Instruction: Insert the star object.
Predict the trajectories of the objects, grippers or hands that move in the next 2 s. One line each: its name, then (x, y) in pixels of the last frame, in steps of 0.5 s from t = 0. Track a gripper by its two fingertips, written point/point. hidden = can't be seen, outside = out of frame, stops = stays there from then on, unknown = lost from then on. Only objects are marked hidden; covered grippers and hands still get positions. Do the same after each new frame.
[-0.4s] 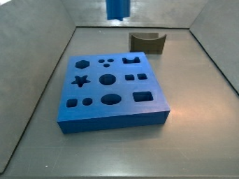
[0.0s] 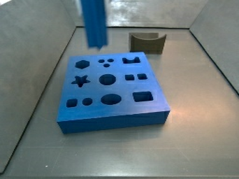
blue star-shaped peg: (95, 22) (80, 47) (77, 56) (74, 64) (77, 74)
robot gripper: (82, 16)/(105, 15) (69, 43)/(92, 43) (67, 53)/(89, 53) (64, 62)/(86, 63) (67, 72)/(88, 73)

